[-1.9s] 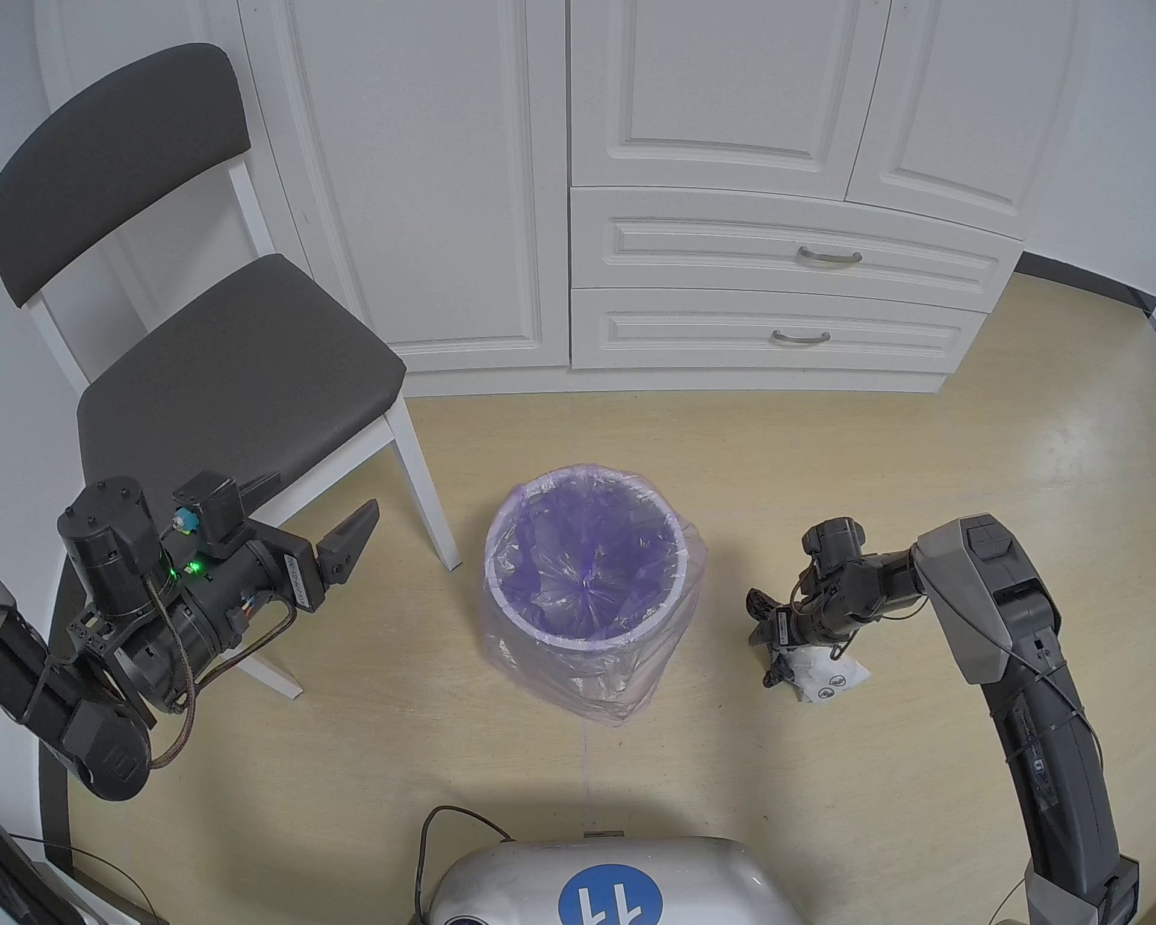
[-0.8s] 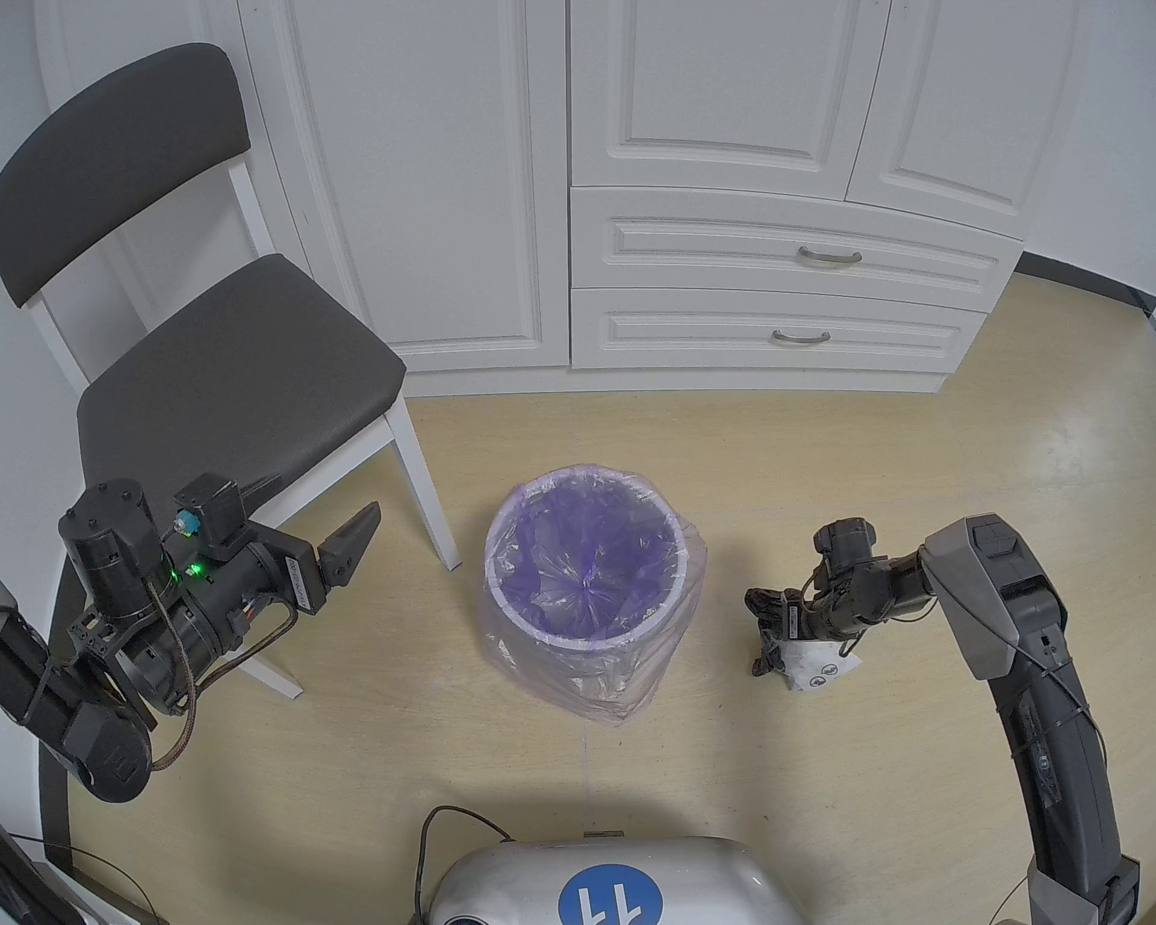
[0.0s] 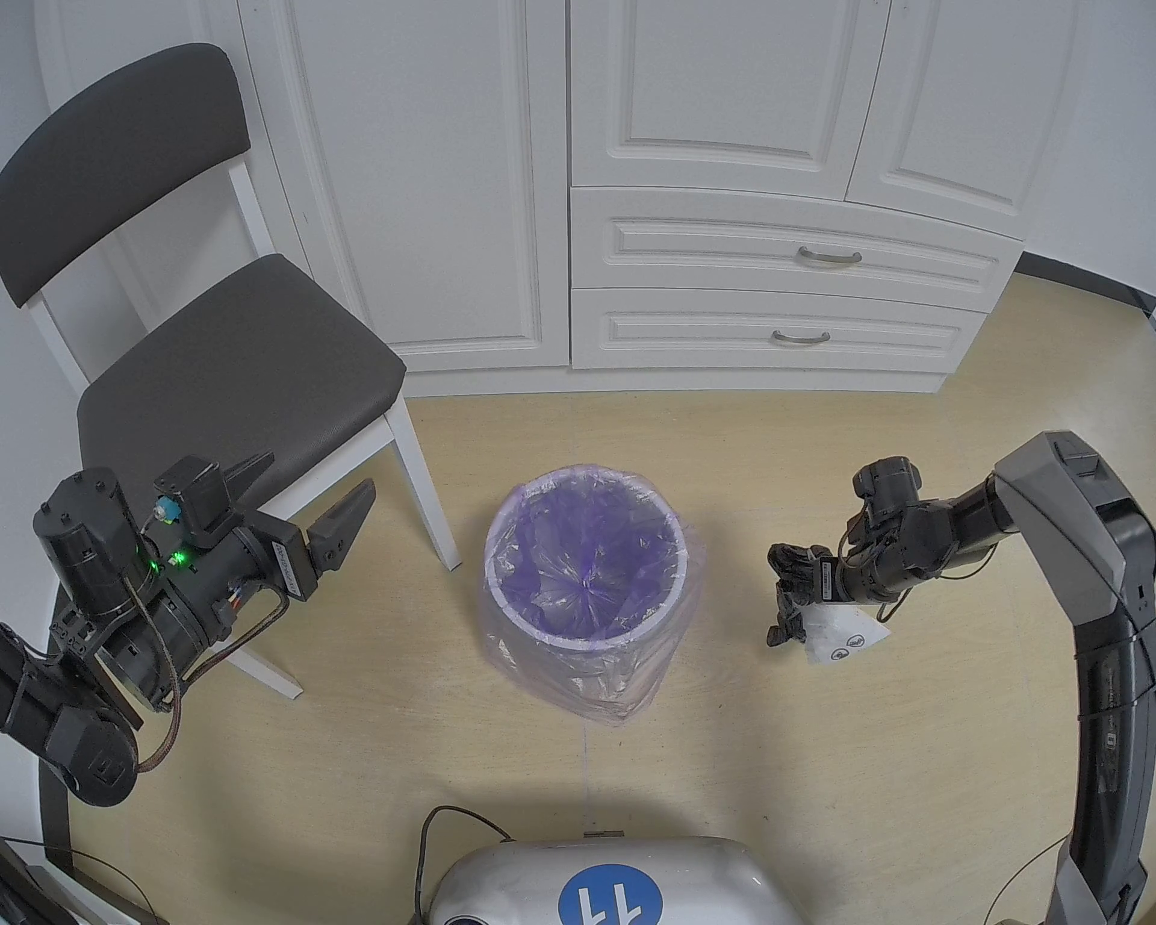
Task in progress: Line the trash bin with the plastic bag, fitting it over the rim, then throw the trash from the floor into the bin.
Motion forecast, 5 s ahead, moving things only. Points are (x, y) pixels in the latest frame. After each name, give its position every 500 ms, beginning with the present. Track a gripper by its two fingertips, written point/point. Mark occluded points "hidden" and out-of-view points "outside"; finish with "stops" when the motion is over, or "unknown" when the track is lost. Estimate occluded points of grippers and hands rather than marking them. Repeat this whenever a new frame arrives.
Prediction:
crumpled black and white plastic packaging: (822, 605) (813, 558) (750, 529) (686, 499) (632, 494) (586, 500) (563, 518) (564, 545) (578, 554) (585, 557) (584, 565)
robot's right gripper: (822, 597)/(825, 597) (813, 551)/(817, 551) (769, 501)/(772, 501) (700, 500)/(704, 500) (644, 496)/(648, 497) (599, 518)/(602, 518) (565, 518)/(569, 518) (575, 554)/(578, 554) (592, 556)/(595, 556) (593, 573)/(596, 572) (592, 579)/(596, 579)

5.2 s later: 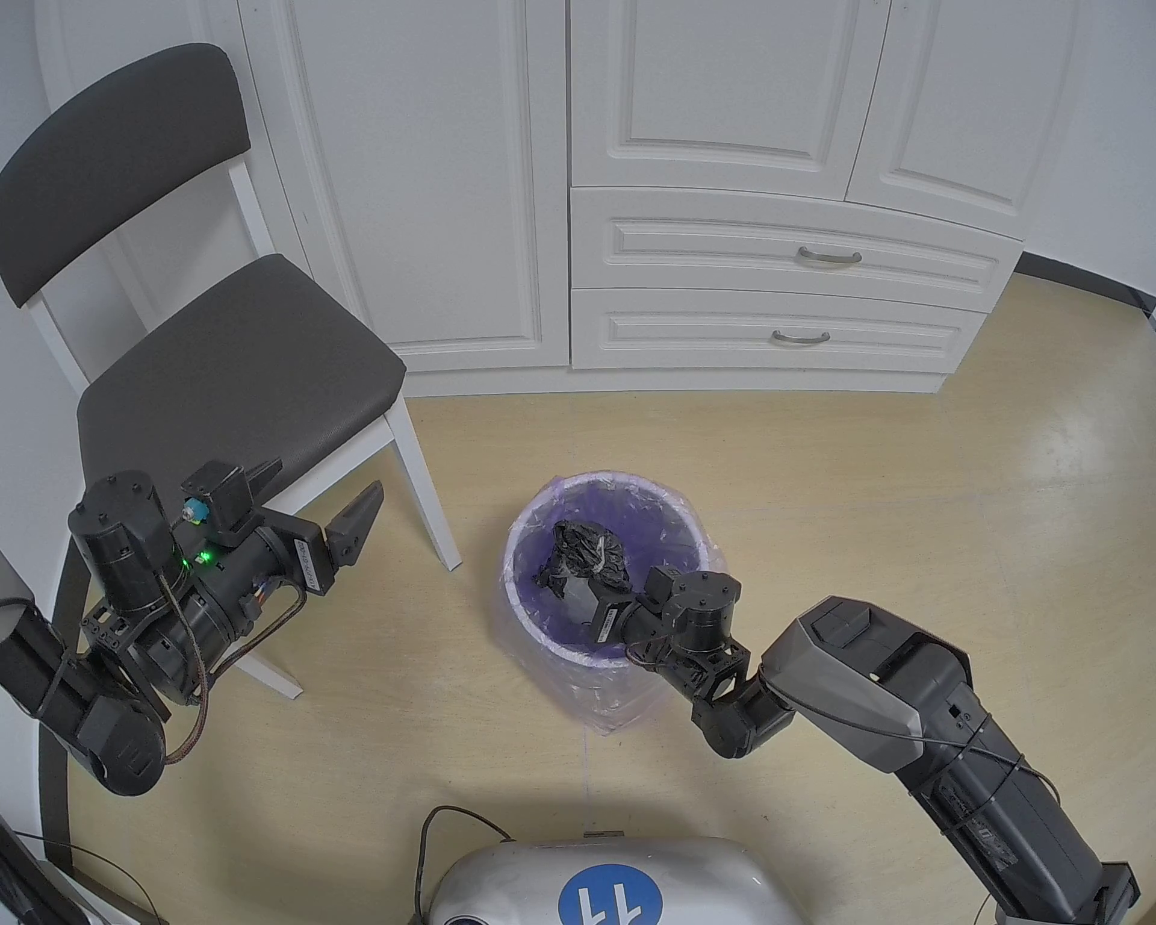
robot's left gripper: (281, 469)/(377, 493) (281, 467)/(377, 490) (282, 468)/(377, 491) (281, 470)/(377, 493) (279, 466)/(376, 490) (271, 456)/(370, 478) (255, 438)/(359, 464) (211, 451)/(311, 472) (190, 509)/(286, 530) (141, 513)/(238, 534) (106, 540)/(202, 569)
robot's right gripper: (592, 579)/(596, 579) (589, 574)/(592, 574) (563, 566)/(624, 564) (567, 552)/(631, 551) (588, 516)/(656, 518) (649, 472)/(719, 481) (760, 443)/(830, 458) (832, 478)/(904, 481) (898, 537)/(969, 539) (956, 554)/(1023, 557) (1003, 566)/(1067, 567)

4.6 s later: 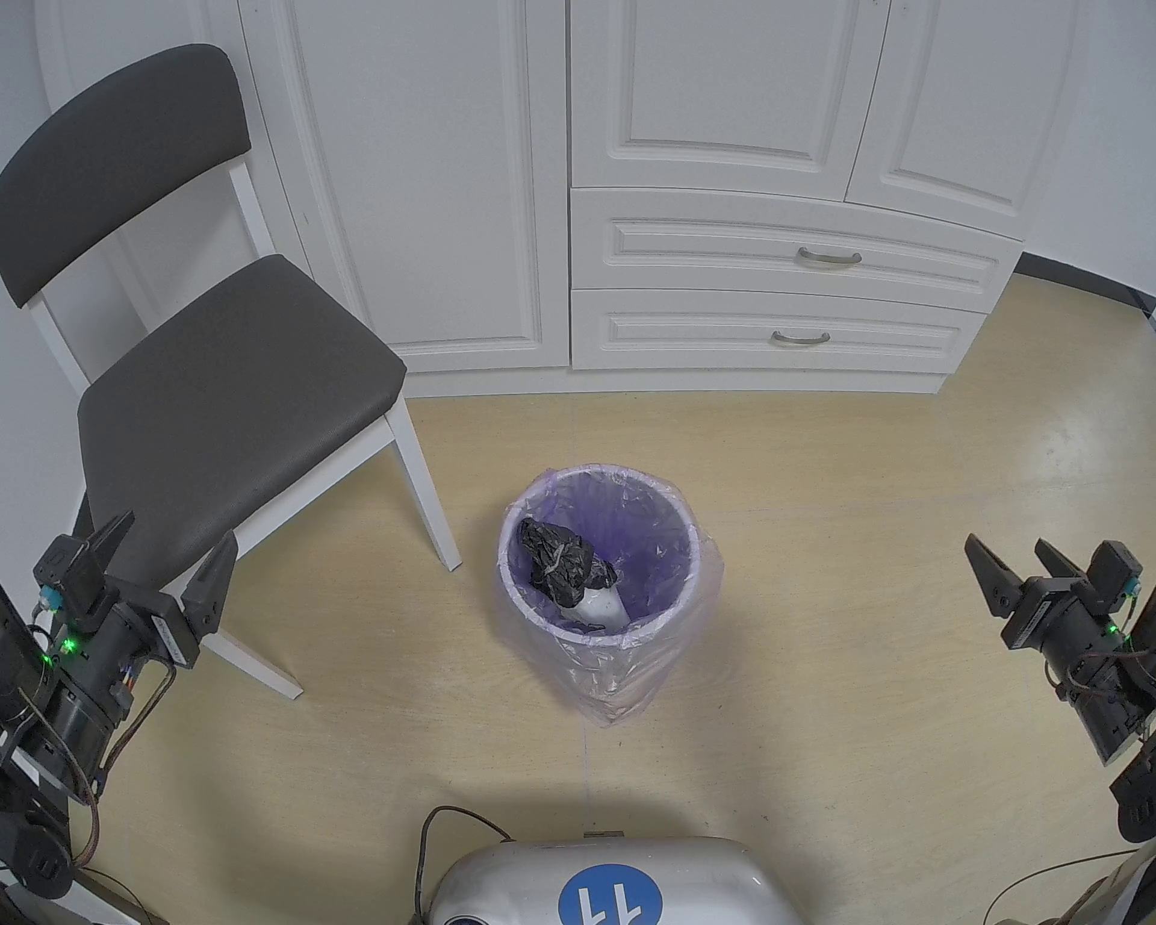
robot's left gripper: (134, 521)/(232, 543) (92, 541)/(187, 572) outside/(32, 511) outside outside outside outside outside outside outside/(44, 754) (15, 745)/(106, 795)
robot's right gripper: (973, 542)/(1038, 546) (1011, 576)/(1075, 576) (1149, 524)/outside outside outside outside outside outside outside outside outside

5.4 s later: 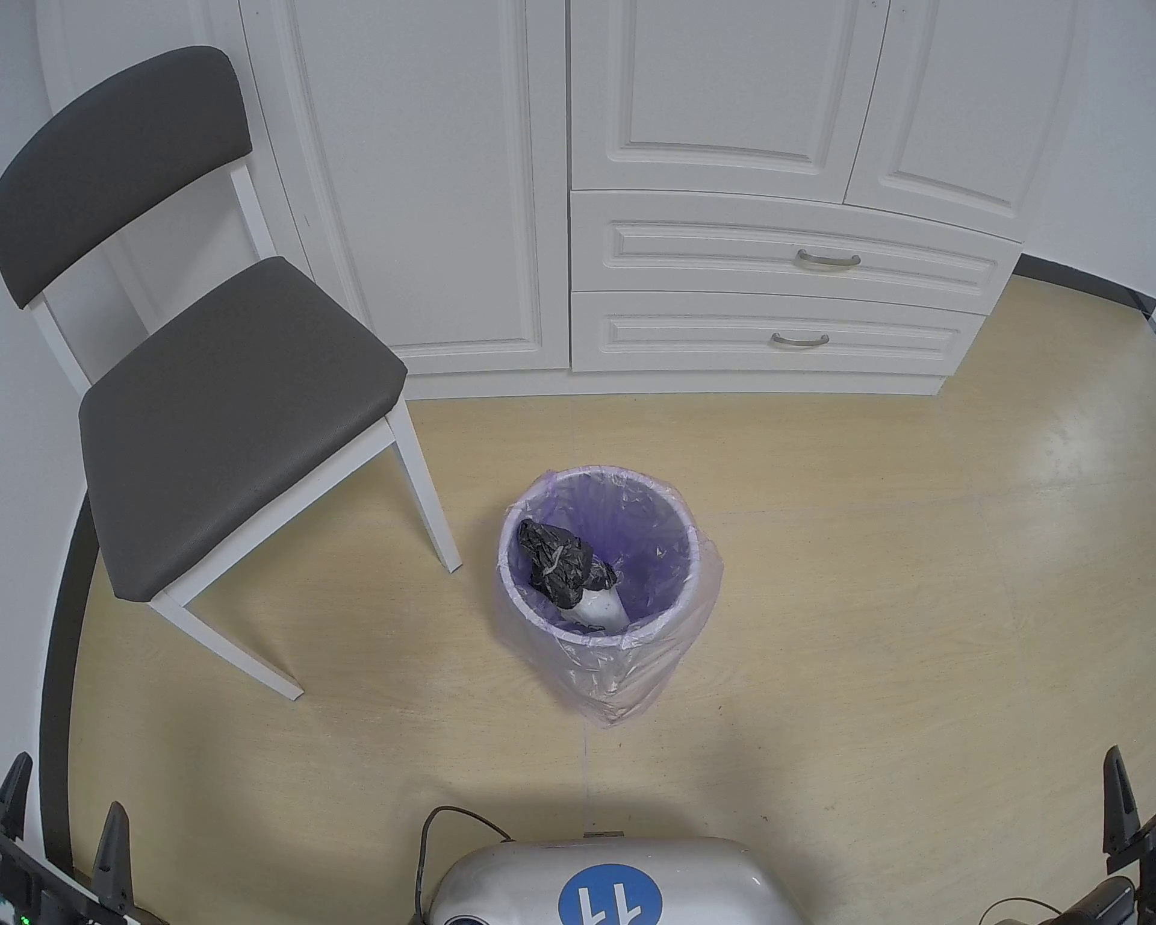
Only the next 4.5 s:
robot's left gripper: (32, 761)/(121, 808) (33, 763)/(121, 808) (16, 762)/(98, 792) (22, 762)/(106, 796) (56, 778)/(144, 828) (54, 778)/(141, 826) stops
robot's right gripper: (1114, 750)/outside (1097, 766)/outside (1082, 781)/(1151, 728) (1076, 787)/(1138, 745) stops

